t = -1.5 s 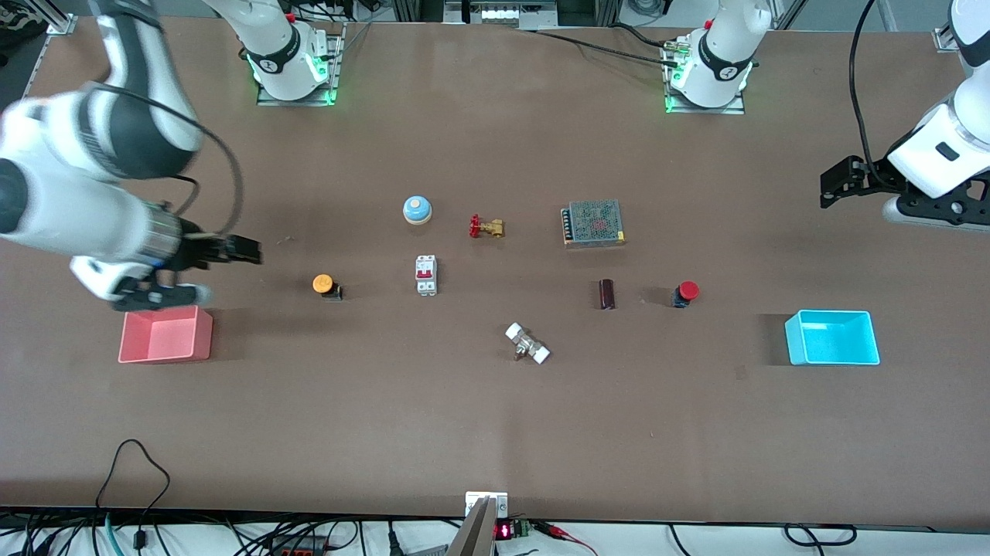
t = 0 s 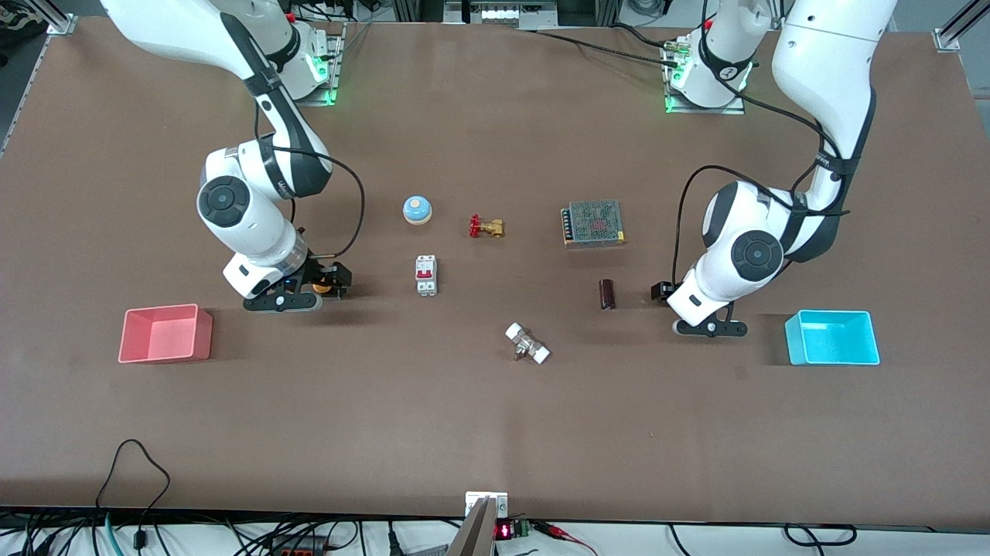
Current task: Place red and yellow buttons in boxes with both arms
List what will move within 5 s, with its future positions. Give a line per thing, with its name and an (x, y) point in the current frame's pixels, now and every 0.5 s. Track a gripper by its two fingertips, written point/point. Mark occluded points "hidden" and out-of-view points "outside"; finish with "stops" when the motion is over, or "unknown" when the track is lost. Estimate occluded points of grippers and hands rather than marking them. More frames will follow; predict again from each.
yellow button: (326, 286) (326, 286) (326, 286) (326, 286) (326, 286) (287, 293) (237, 303) (187, 313) (161, 324) (151, 330) (154, 331)
red button: hidden hidden hidden hidden (795, 307) (808, 309) (823, 310) (839, 312) (842, 313) stops
robot's left gripper: (660, 299)/(702, 300) (661, 300)/(698, 301) (671, 302)/(686, 302) (703, 307)/(722, 307) (772, 319)/(792, 322) (803, 318)/(821, 323) (811, 317)/(829, 321) (824, 316)/(842, 319) stops
robot's right gripper: (299, 292)/(342, 289) (307, 295)/(348, 293) (303, 294)/(344, 293) (306, 292)/(344, 291) (318, 291)/(342, 291) (323, 292)/(339, 292) (285, 302)/(302, 299) (187, 321)/(207, 315) (141, 337)/(160, 331) (155, 340)/(172, 335) (153, 339)/(170, 334)

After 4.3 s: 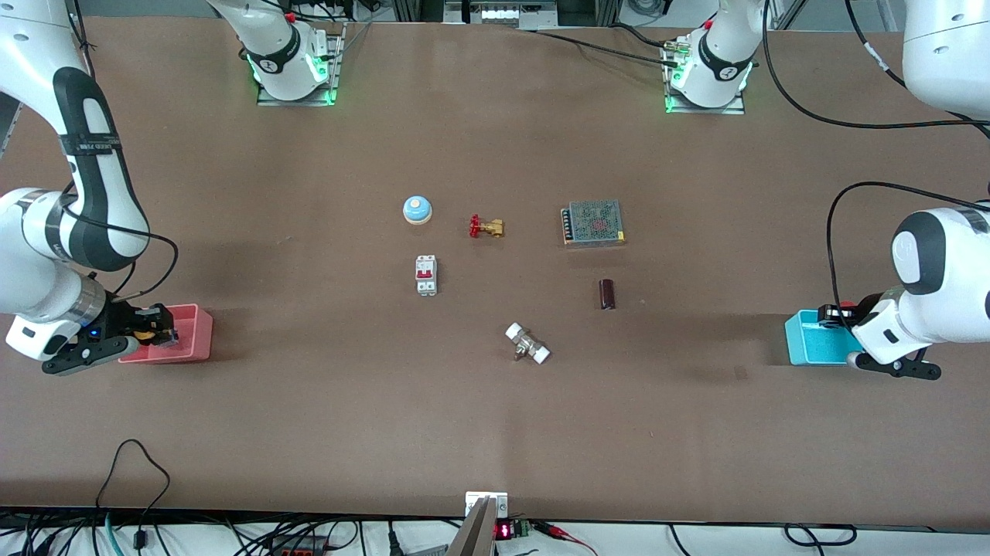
robot's left gripper: (823, 320)/(841, 323) (823, 320)/(841, 323) (834, 331)/(852, 333) (823, 339)/(840, 340) (815, 340)/(832, 340) (816, 336)/(852, 337) (822, 332)/(868, 334) (800, 337)/(843, 339) (798, 338)/(840, 339) (801, 337)/(843, 338) (823, 332)/(868, 333)
robot's right gripper: (149, 341)/(167, 335) (154, 340)/(171, 335) (154, 341)/(170, 336) (155, 342)/(172, 338) (152, 343)/(175, 336) (144, 344)/(179, 334) (123, 316)/(170, 301) (134, 239)/(192, 231) stops

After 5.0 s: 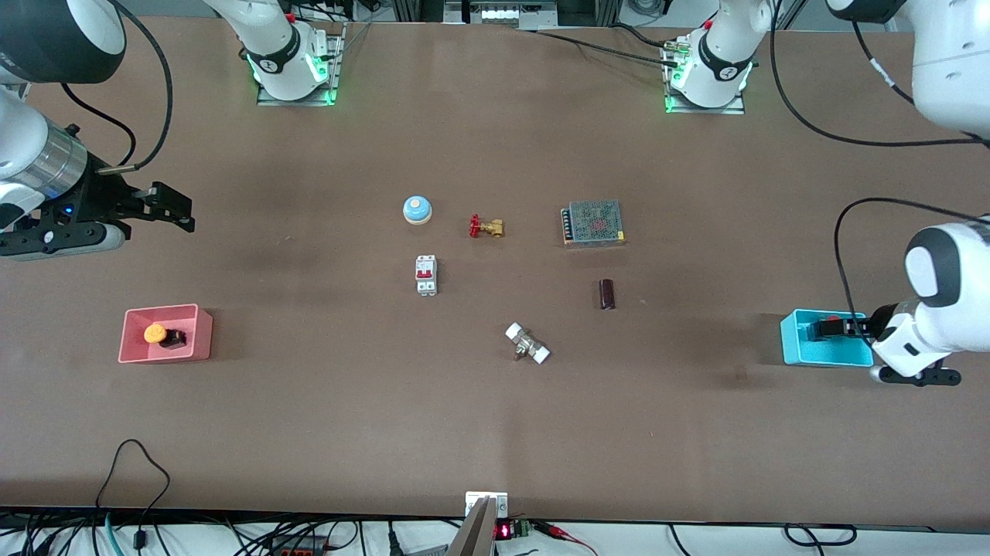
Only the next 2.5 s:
robot's left gripper: (823, 332)/(868, 333) (829, 308)/(883, 315) (826, 266)/(889, 278) (817, 227)/(879, 234) (806, 226)/(866, 233) (807, 226)/(867, 232)
robot's right gripper: (132, 234)/(190, 227) (131, 232)/(189, 224) (115, 237)/(174, 232) (108, 238)/(166, 234) (123, 238)/(182, 232) (131, 238)/(189, 231)

